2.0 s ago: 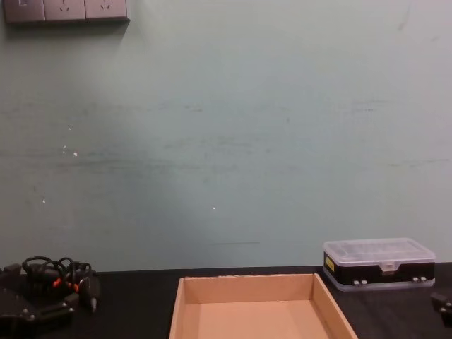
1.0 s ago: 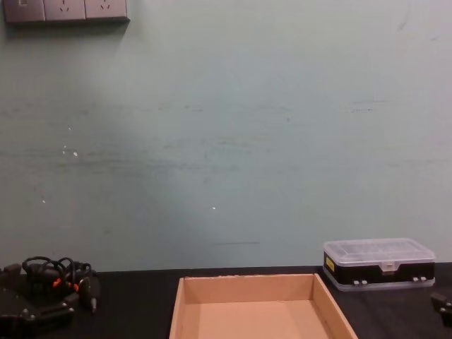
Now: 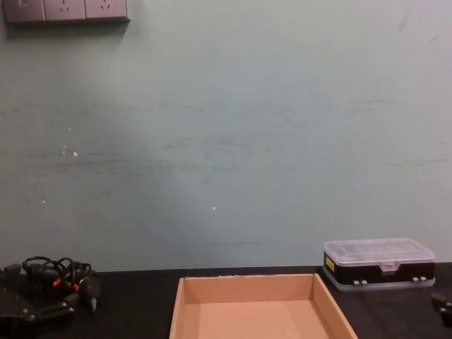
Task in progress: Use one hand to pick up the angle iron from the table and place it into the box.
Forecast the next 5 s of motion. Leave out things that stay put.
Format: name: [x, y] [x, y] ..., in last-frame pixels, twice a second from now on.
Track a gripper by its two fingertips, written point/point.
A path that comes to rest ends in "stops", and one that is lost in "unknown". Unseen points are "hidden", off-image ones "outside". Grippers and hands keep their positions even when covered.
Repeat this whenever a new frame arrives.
robot's right gripper: [437, 303]/outside [437, 303]/outside [436, 302]/outside outside outside outside outside outside outside outside outside

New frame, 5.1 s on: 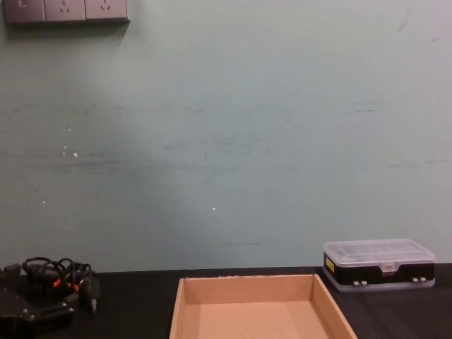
silver slotted angle iron: hidden hidden hidden hidden [394, 280] [364, 284] [321, 293] [306, 305] [304, 315] hidden hidden
robot's right gripper: outside outside outside outside [394, 294]/[412, 275] [331, 281]/[350, 266] [297, 288]/[316, 274] [285, 307]/[304, 292] [287, 318]/[305, 303] [283, 323]/[310, 301] [276, 316]/[317, 284]

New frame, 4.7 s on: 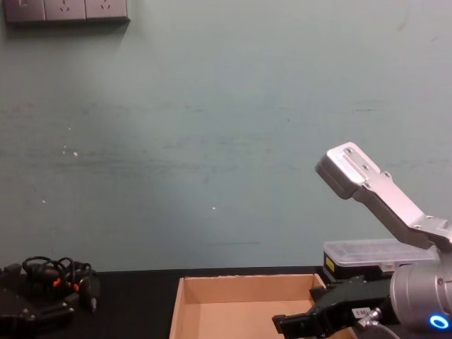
robot's right gripper: [279, 325]/[312, 297] [280, 303]/[322, 272] [320, 286]/[360, 250] outside/[376, 310] outside outside outside outside outside outside outside

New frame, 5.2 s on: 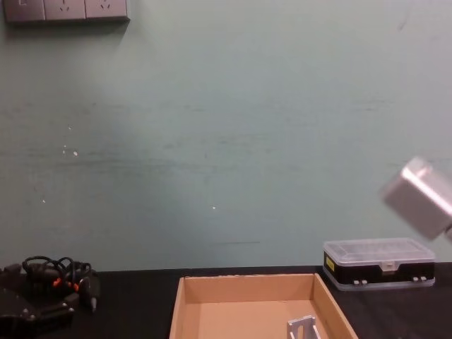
silver slotted angle iron: hidden hidden [259, 274] [254, 289] [245, 315] [242, 331] [244, 332] hidden hidden hidden [238, 338]
robot's right gripper: outside [300, 272]/[304, 268] [261, 255]/[265, 251] [245, 291]/[249, 287] [233, 322]/[237, 318] [238, 330]/[242, 326] [241, 331]/[245, 326] [231, 336]/[247, 320] outside/[254, 309] [213, 327]/[256, 287] [241, 291]/[283, 250]

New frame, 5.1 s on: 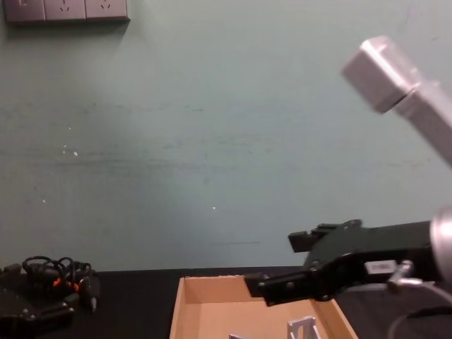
robot's right gripper: [250, 288]/[291, 245] [297, 313]/[331, 255] outside outside outside outside outside outside outside outside outside

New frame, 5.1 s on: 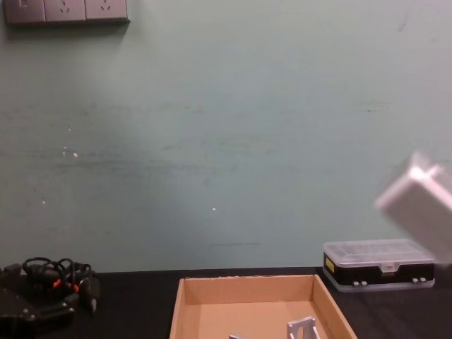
silver slotted angle iron: hidden hidden hidden [312, 262] [282, 266] [254, 279] [239, 292] [240, 302] [242, 310] [244, 326] [246, 325]
robot's right gripper: outside [338, 320]/[342, 313] [347, 283]/[351, 277] [315, 259]/[319, 254] [283, 265]/[287, 261] [250, 277]/[255, 273] [233, 292]/[237, 288] [236, 303]/[240, 299] [238, 309]/[242, 305] [228, 315]/[248, 297] [216, 319]/[254, 286]

